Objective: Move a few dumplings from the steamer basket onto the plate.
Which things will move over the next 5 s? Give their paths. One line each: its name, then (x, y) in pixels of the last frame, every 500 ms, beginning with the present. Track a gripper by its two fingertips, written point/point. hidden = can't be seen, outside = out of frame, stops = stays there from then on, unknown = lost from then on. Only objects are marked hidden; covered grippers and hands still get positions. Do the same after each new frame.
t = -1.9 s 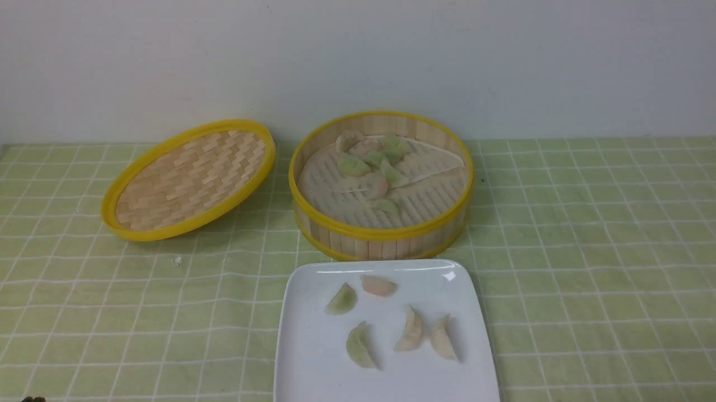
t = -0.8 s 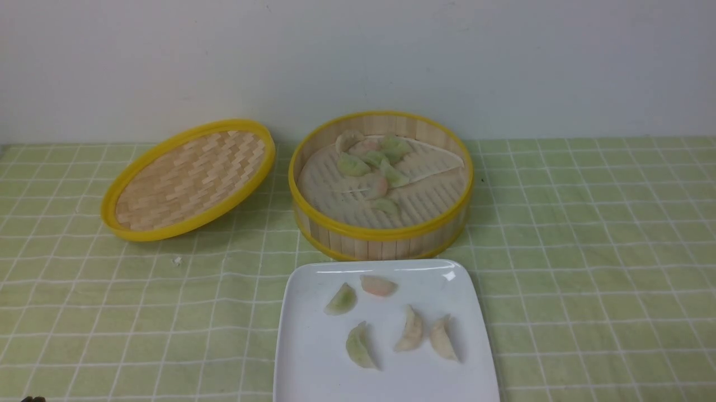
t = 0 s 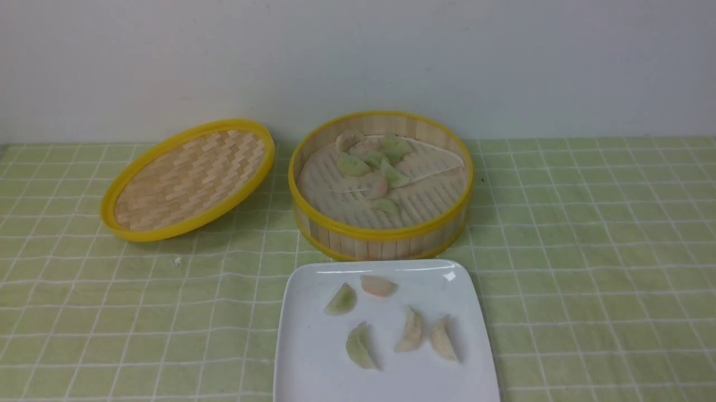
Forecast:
green dumpling: (385, 208) (385, 208) (385, 208) (385, 208) (385, 208) hidden hidden hidden hidden (427, 308) (427, 308)
robot's left gripper: outside (32, 226)/(32, 226) (130, 274)/(130, 274) (130, 270)/(130, 270) (130, 271)/(130, 271) (130, 271)/(130, 271) (125, 281)/(125, 281) (127, 289)/(127, 289) (195, 219)/(195, 219) (359, 185)/(360, 185) (377, 175)/(395, 187)
robot's right gripper: outside outside (608, 120)/(608, 120) (425, 136)/(430, 134) (387, 200)/(413, 183) (390, 208)/(399, 202) (407, 170)/(417, 166) (418, 314)/(428, 309) (430, 301)/(456, 284) (528, 171)/(528, 171) (607, 126)/(607, 126)

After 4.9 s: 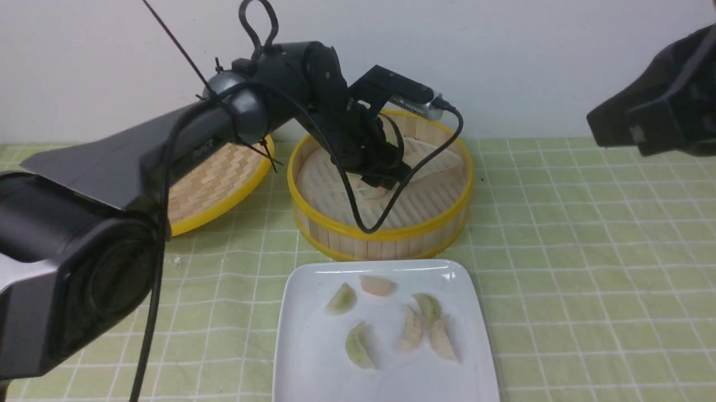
pink dumpling: (376, 188) hidden hidden (333, 73) (307, 241) (327, 363) (386, 381) (408, 390) stops
robot's left gripper: (379, 173)/(394, 183) (373, 187)/(392, 199) (373, 189)/(384, 197) (350, 90)/(364, 99) (291, 203)/(309, 210) (337, 353)/(351, 364) (324, 339)/(357, 360) (204, 247)/(204, 247) (69, 212)/(69, 212) outside outside
robot's right gripper: (602, 128)/(602, 128) (611, 125)/(611, 125) (611, 125)/(611, 125) (611, 125)/(611, 125) (613, 124)/(613, 124) (611, 125)/(611, 125) (637, 110)/(637, 110) (530, 101)/(530, 101) (415, 133)/(433, 128) (384, 180)/(405, 171) (404, 151)/(413, 147)

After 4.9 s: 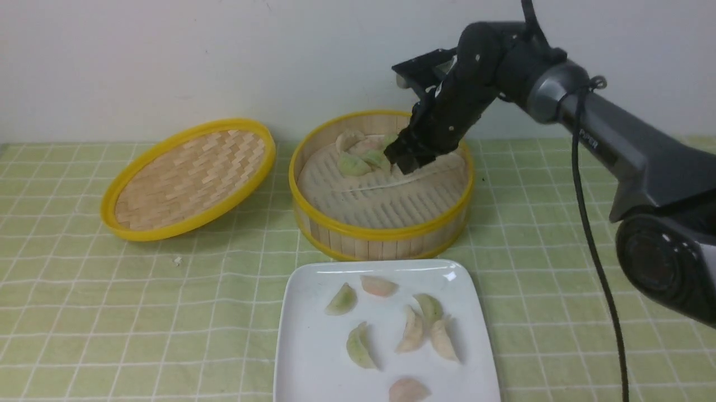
pale green dumpling: (398, 169) (434, 218) hidden (417, 360) stops
robot's left gripper: outside outside outside outside outside (39, 113)/(39, 113) (76, 115)/(76, 115) outside (36, 280)/(36, 280) (14, 352)/(14, 352) outside
robot's right gripper: (404, 169)/(412, 165) (446, 127)/(457, 122) (446, 354)/(455, 346) (416, 350)/(444, 333) (538, 153)/(539, 152) outside outside outside outside stops

